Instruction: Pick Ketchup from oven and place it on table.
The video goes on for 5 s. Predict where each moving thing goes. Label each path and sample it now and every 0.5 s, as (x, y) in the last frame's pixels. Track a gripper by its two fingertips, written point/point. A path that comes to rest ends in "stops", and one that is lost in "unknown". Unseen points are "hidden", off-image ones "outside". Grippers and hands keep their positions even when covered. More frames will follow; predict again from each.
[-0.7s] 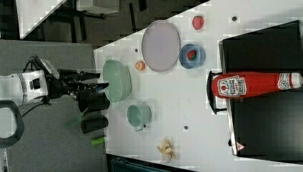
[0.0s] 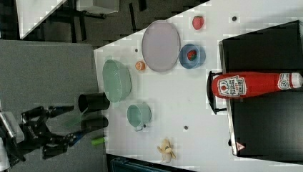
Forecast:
red plush ketchup bottle: (253, 84) (253, 84) (253, 84) (253, 84) (253, 93) (240, 87) (226, 81) (213, 75) (183, 80) (152, 84) (145, 90)
black robot gripper: (74, 107)/(85, 133) (135, 95)/(148, 124) (191, 83)/(203, 115) (228, 70)/(238, 103) (235, 83)/(238, 105) (222, 77)/(226, 101) (208, 72)/(214, 97) (195, 67)/(201, 92) (171, 75)/(178, 94) (147, 84)/(154, 97) (142, 92)/(150, 101)

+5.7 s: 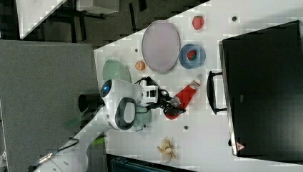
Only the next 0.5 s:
black robot gripper: (177, 101)/(186, 111) (165, 93)/(175, 105)

